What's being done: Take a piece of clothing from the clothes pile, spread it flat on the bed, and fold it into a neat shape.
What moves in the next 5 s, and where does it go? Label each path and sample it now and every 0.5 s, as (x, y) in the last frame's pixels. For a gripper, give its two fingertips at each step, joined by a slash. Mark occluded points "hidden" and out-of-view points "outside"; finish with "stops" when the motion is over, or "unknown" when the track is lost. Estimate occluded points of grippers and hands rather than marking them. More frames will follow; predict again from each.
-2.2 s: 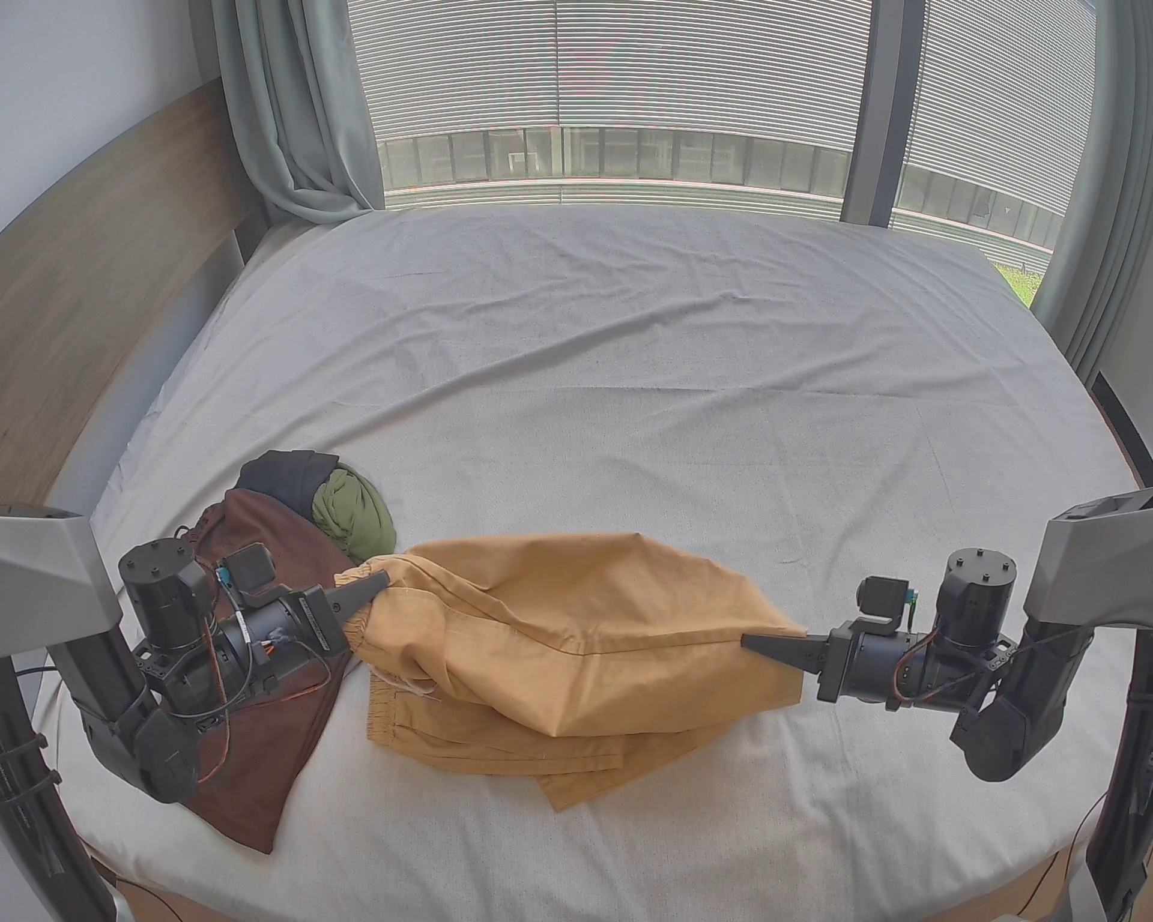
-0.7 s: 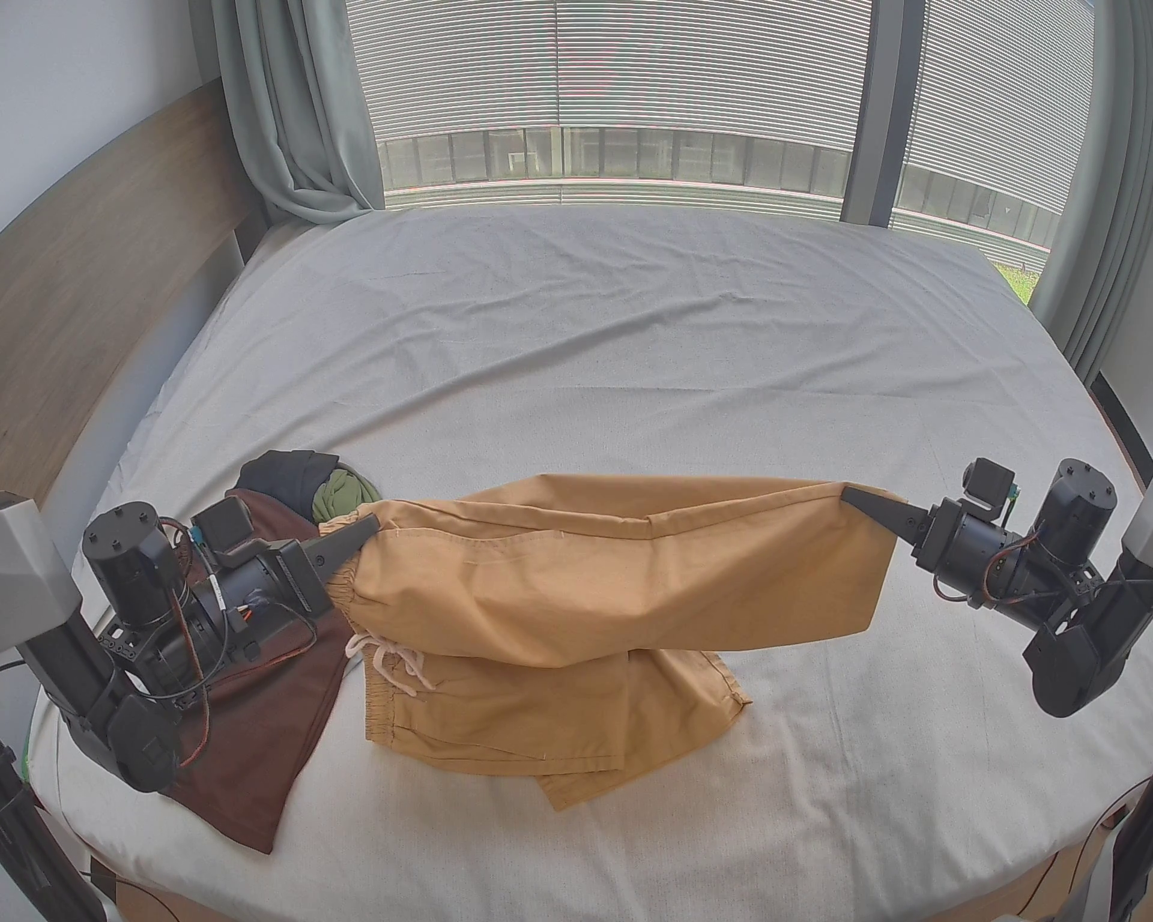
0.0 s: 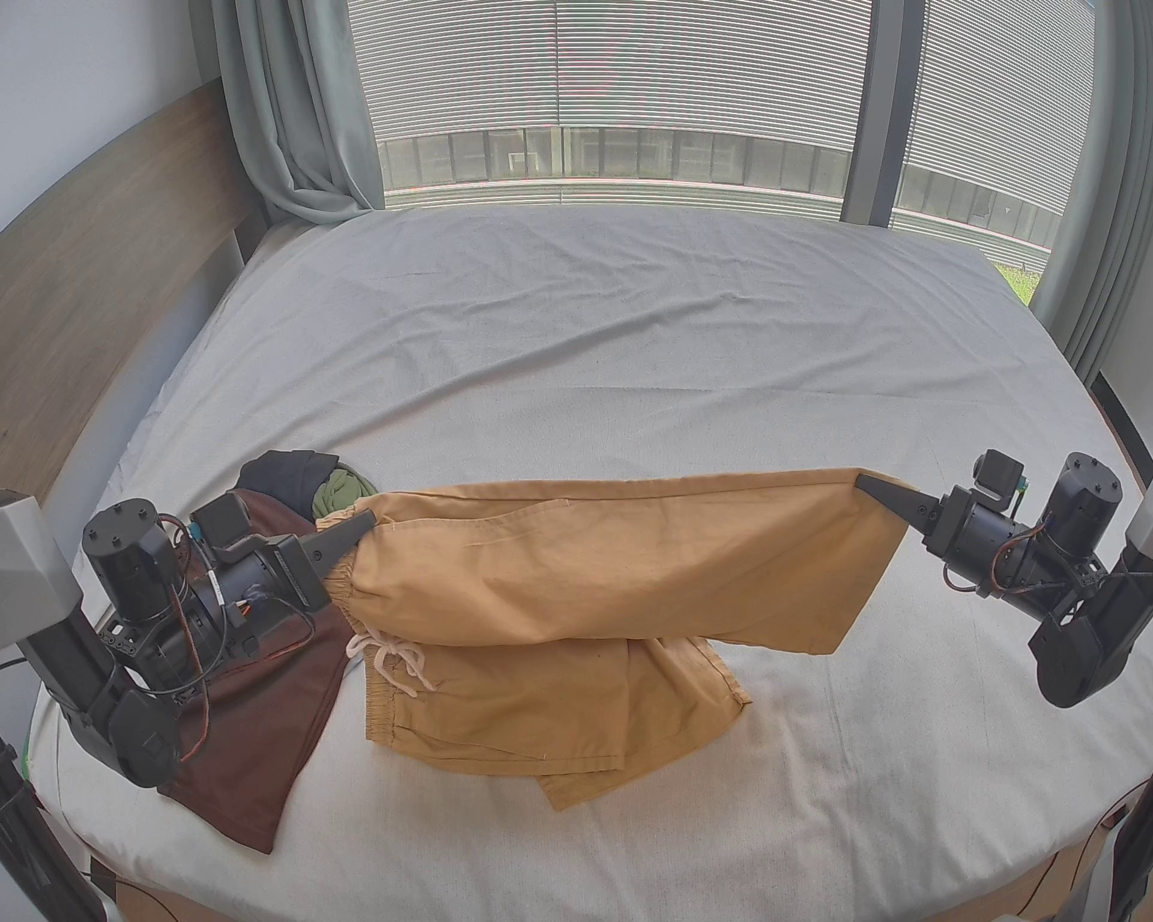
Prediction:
tan drawstring shorts: (596, 614) (594, 610) (592, 606) (589, 591) (588, 585) (585, 584) (581, 578) (577, 584) (567, 606) (564, 616) (564, 616)
robot's left gripper: (363, 514)/(367, 514) (356, 512)/(359, 511) (358, 495)/(361, 494) (368, 465)/(371, 463) (381, 443)/(384, 442) (389, 438)/(392, 436) (387, 435)/(390, 433) (381, 441)/(384, 439) (367, 456)/(401, 432) (364, 508)/(409, 477) (340, 550)/(389, 529)
robot's right gripper: (865, 475)/(865, 476) (867, 475)/(868, 476) (848, 468)/(849, 469) (844, 435)/(845, 436) (825, 430)/(826, 431) (805, 430)/(806, 431) (788, 417)/(788, 418) (773, 420)/(774, 421) (765, 416)/(781, 441) (768, 479)/(788, 501) (761, 549)/(787, 557)

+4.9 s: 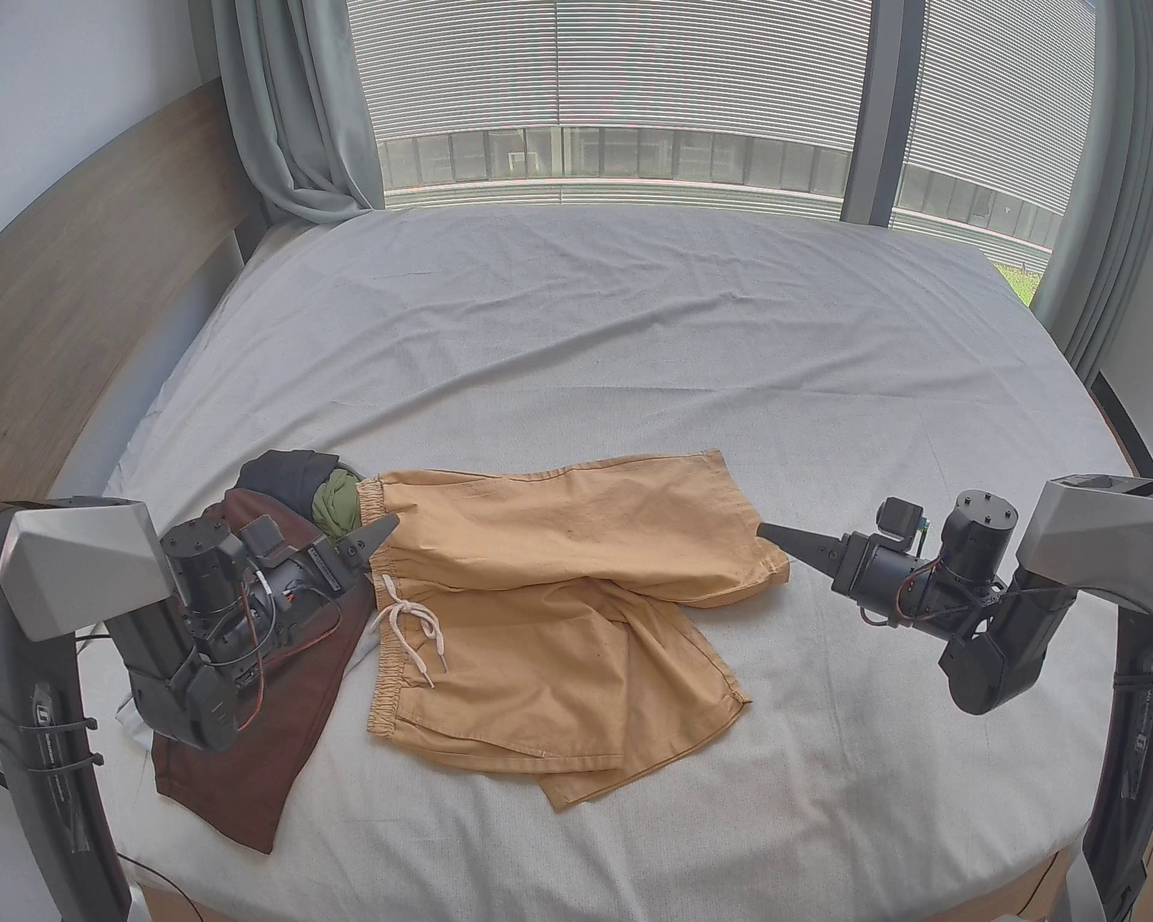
robot's left gripper: (344, 548)/(391, 522) (352, 592)/(405, 596) (363, 620)/(418, 631) (359, 630)/(417, 664) (361, 636)/(420, 673) (362, 637)/(420, 673) (363, 636)/(421, 673) (365, 639)/(423, 676) stops
robot's right gripper: (762, 534)/(785, 546) (759, 585)/(787, 587) (749, 631)/(780, 635) (740, 663)/(772, 668) (734, 683)/(766, 689) (713, 696)/(746, 700) (705, 693)/(733, 695) (742, 671)/(744, 671) (777, 611)/(778, 611) (779, 602)/(782, 603) (749, 647)/(787, 652)

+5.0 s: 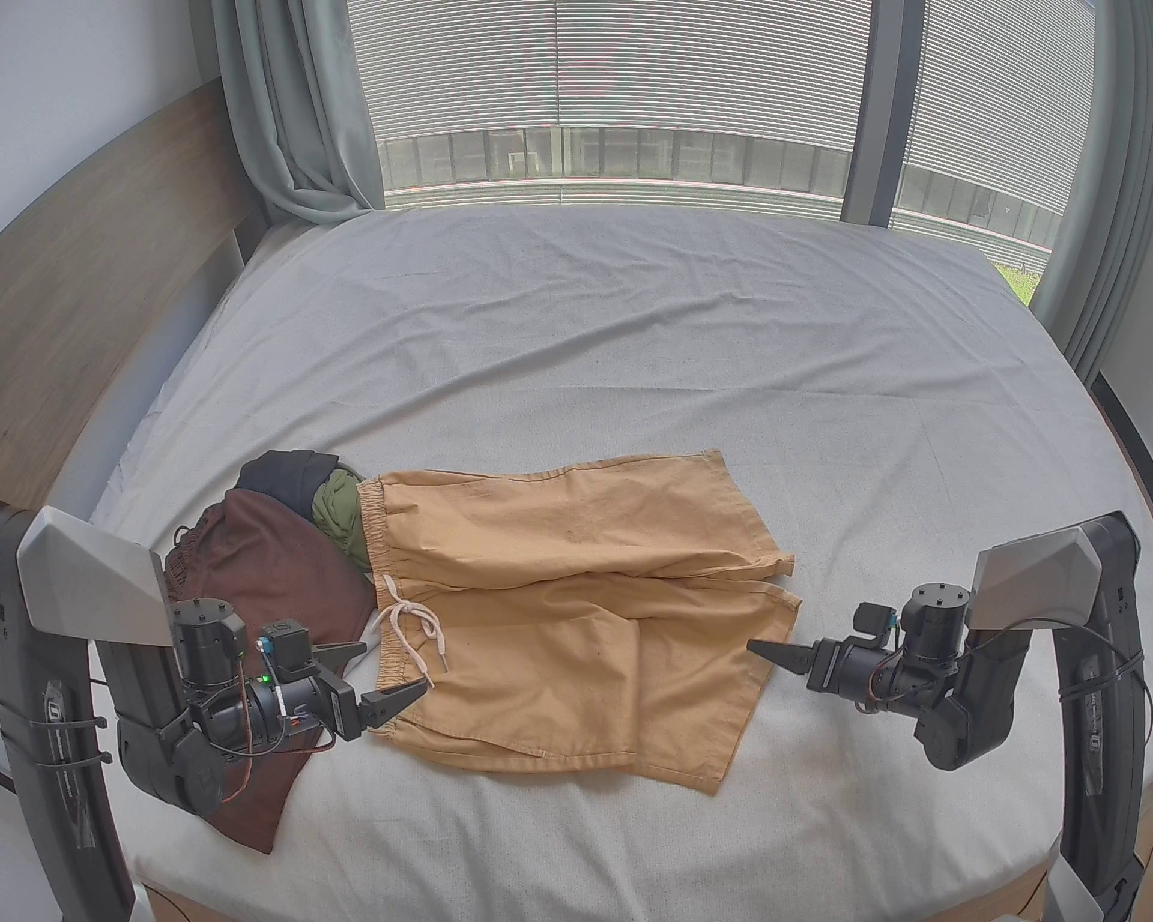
robot's left gripper: (365, 645)/(423, 681) (366, 647)/(423, 683) (366, 647)/(423, 683) (366, 648)/(423, 684) (364, 653)/(421, 687) (357, 658)/(413, 689) (357, 663)/(412, 693) (357, 687)/(411, 695) (362, 712)/(415, 715) (380, 721)/(422, 718) (396, 717)/(400, 716)
robot's right gripper: (749, 647)/(787, 652) (705, 712)/(747, 710) (695, 739)/(722, 735) (733, 734)/(735, 734) (776, 727)/(778, 728) (781, 733)/(786, 733) (770, 710)/(813, 705) (781, 663)/(823, 654) (777, 660)/(820, 649) (777, 660)/(820, 649) (777, 712)/(822, 694)

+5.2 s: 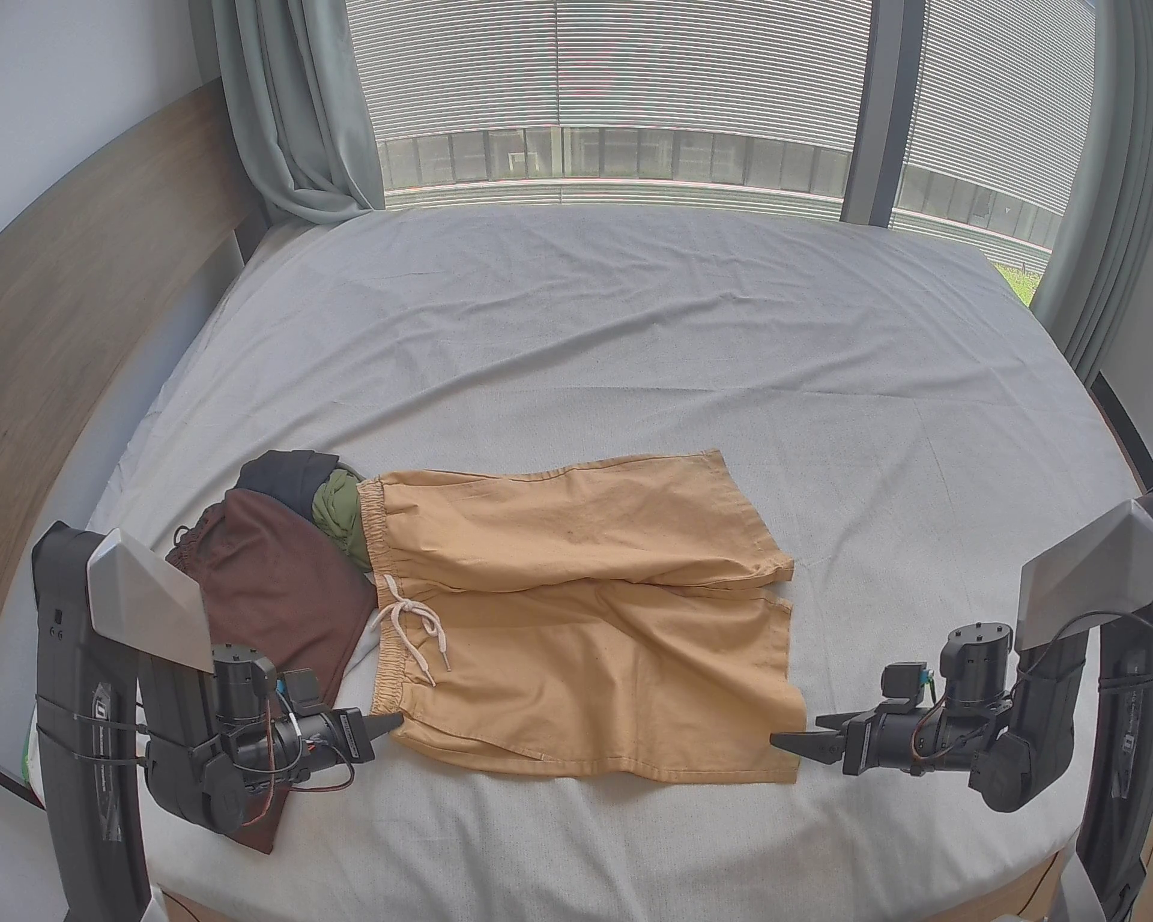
tan drawstring shorts: (584, 619) (584, 619) (584, 619) (584, 630) (584, 641) (585, 654) (585, 662) (584, 658) (580, 641) (576, 621) (581, 603)
robot's left gripper: (395, 716)/(400, 716) (396, 715)/(400, 715) (396, 715)/(400, 715) (394, 720)/(398, 719) (377, 754)/(381, 754) (375, 787)/(379, 787) (372, 800)/(376, 801) (376, 770)/(380, 771) (375, 710)/(379, 710) (373, 680)/(376, 680) (368, 652)/(371, 651)
robot's right gripper: (773, 738)/(819, 721) (763, 774)/(810, 753) (767, 770)/(788, 761) (779, 774)/(782, 773) (789, 795)/(792, 793) (798, 807)/(800, 806) (801, 814)/(804, 812) (803, 774)/(805, 772) (797, 713)/(800, 711) (799, 664)/(801, 664) (803, 630)/(805, 630)

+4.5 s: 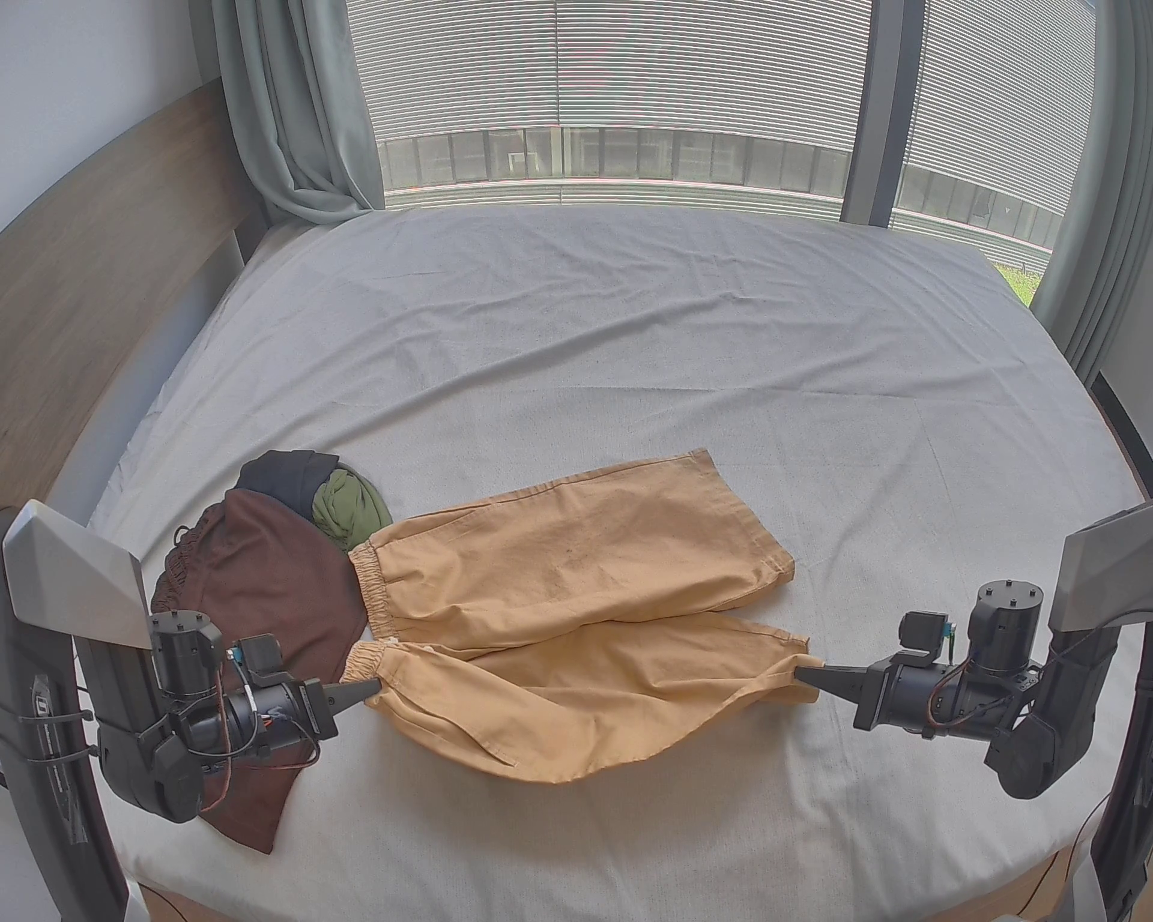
tan drawstring shorts: (576, 621) (581, 603) (586, 595) (590, 585) (594, 573) (593, 560) (593, 550) (589, 554) (585, 558) (575, 567) (573, 565)
robot's left gripper: (373, 680)/(376, 680) (368, 652)/(371, 651) (377, 633)/(380, 631) (377, 617)/(381, 616) (367, 588)/(371, 585) (361, 570)/(365, 567) (359, 556)/(362, 553) (360, 557)/(363, 554) (356, 554)/(359, 551) (342, 560)/(369, 535) (322, 540)/(364, 498)
robot's right gripper: (799, 664)/(801, 664) (803, 630)/(805, 630) (799, 589)/(801, 589) (795, 549)/(797, 549) (792, 486)/(794, 486) (782, 437)/(784, 438) (759, 413)/(761, 414) (753, 420)/(755, 421) (751, 424)/(753, 425) (732, 413)/(761, 428) (731, 443)/(772, 461)

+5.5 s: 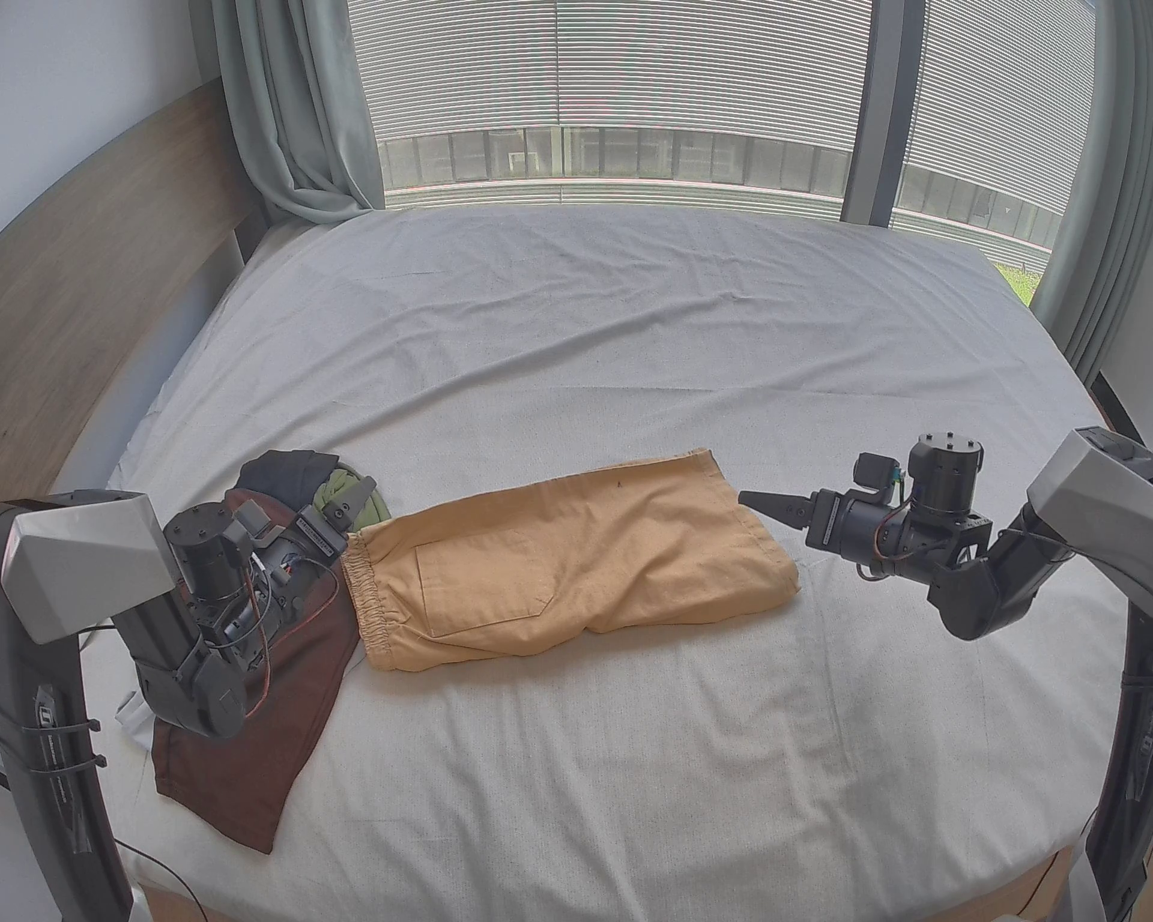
tan drawstring shorts: (573, 565) (573, 565) (573, 565) (573, 565) (573, 565) (573, 565) (573, 565) (573, 565) (573, 566) (581, 574) (605, 600)
robot's left gripper: (330, 527)/(372, 483) (342, 540)/(386, 498) (345, 552)/(394, 517) (348, 562)/(397, 528) (351, 568)/(402, 536) (351, 569)/(402, 538) (349, 569)/(400, 538) (351, 570)/(402, 538) (352, 571)/(403, 540) stops
robot's right gripper: (746, 496)/(788, 508) (757, 546)/(797, 549) (752, 581)/(793, 585) (741, 604)/(782, 608) (733, 604)/(775, 614) (705, 590)/(748, 602) (659, 577)/(701, 595) (641, 582)/(684, 601) (657, 597)/(668, 602) (676, 609)/(679, 610) (718, 649)/(721, 650)

